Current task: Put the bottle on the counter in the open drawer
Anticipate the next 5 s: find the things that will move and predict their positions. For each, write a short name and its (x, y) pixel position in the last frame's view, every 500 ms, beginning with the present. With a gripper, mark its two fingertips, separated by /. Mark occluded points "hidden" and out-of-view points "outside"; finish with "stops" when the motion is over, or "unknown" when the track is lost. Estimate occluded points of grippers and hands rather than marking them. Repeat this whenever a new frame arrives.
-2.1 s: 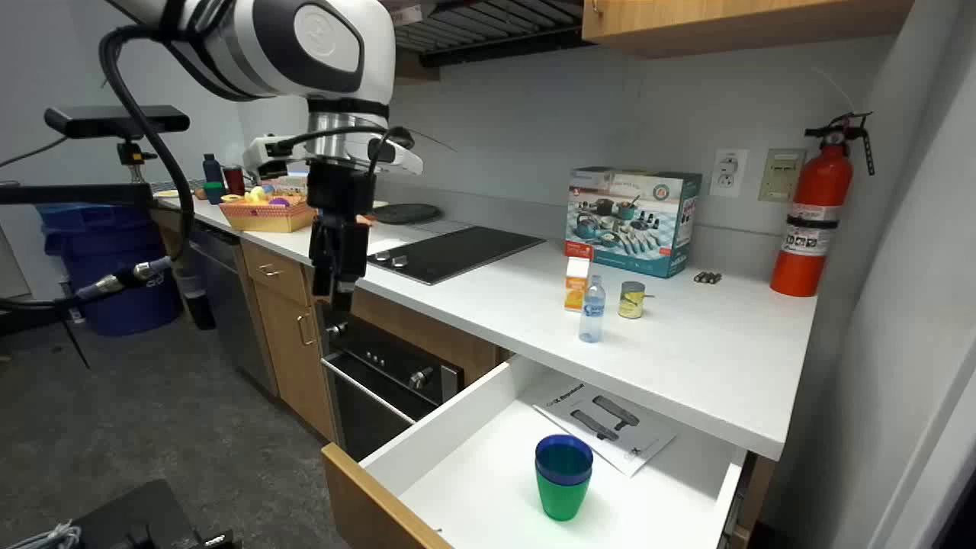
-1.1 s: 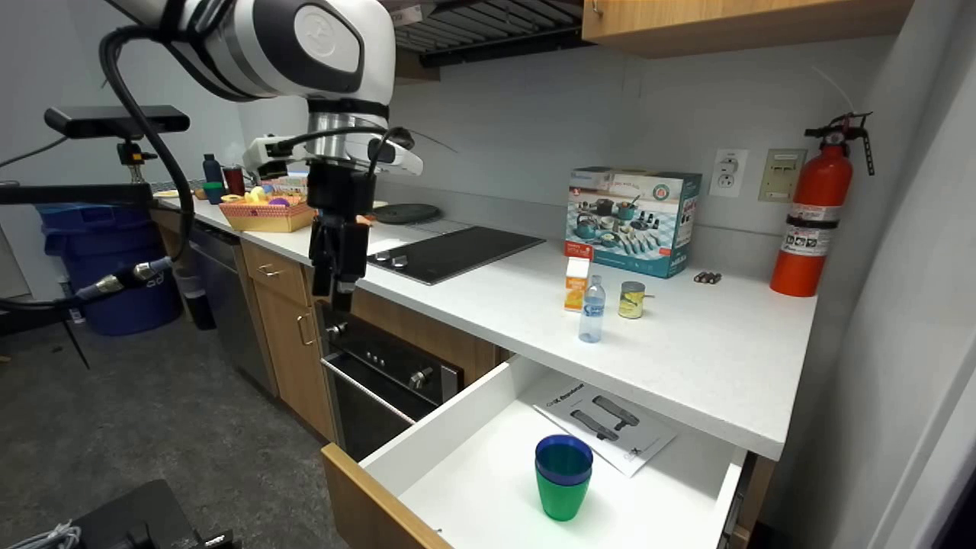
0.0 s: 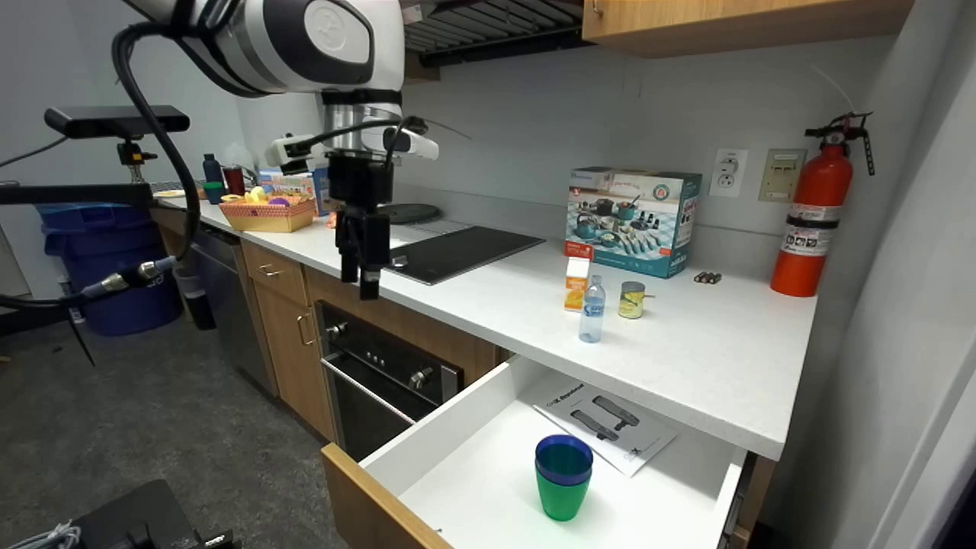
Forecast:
gripper: (372, 298)/(353, 283) (449, 272)/(430, 259) (485, 269)/(466, 256) (497, 277)/(480, 263) (536, 280)/(519, 265) (558, 277)/(540, 263) (559, 279)/(541, 264) (585, 301)/(569, 285) (599, 298)/(580, 280) (603, 303)/(582, 285) (602, 302)/(590, 292)

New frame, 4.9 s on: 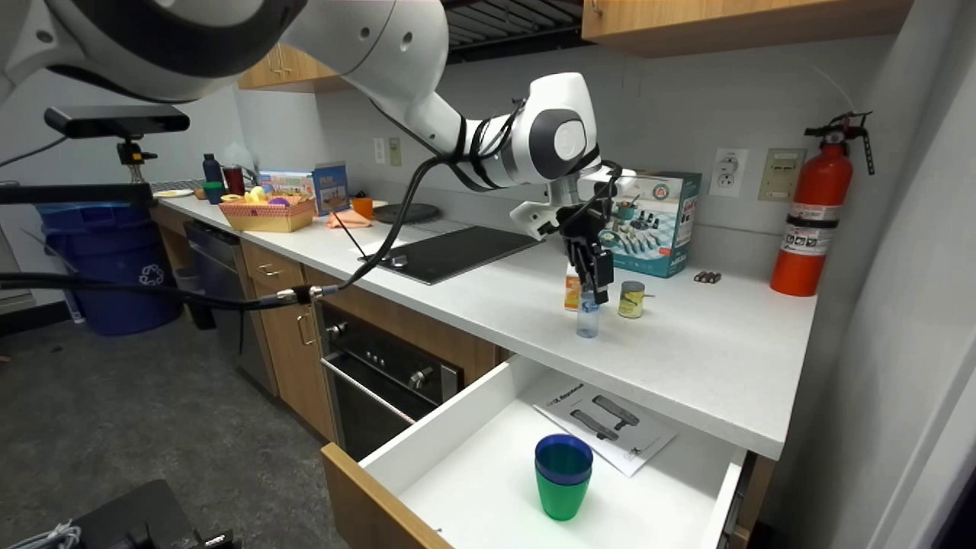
small clear water bottle: (589, 307) (589, 304) (581, 300) (558, 298) (547, 313) (533, 340) (518, 368) (502, 397) (492, 421) (489, 440) (488, 448)
gripper: (603, 302)/(589, 291) (605, 296)/(594, 289) (600, 291)/(587, 284) (575, 292)/(565, 284) (559, 308)/(549, 300) (559, 332)/(547, 323) (544, 361)/(531, 350) (518, 389)/(506, 376) (506, 412)/(495, 398) (504, 433)/(493, 418) (502, 438)/(491, 424)

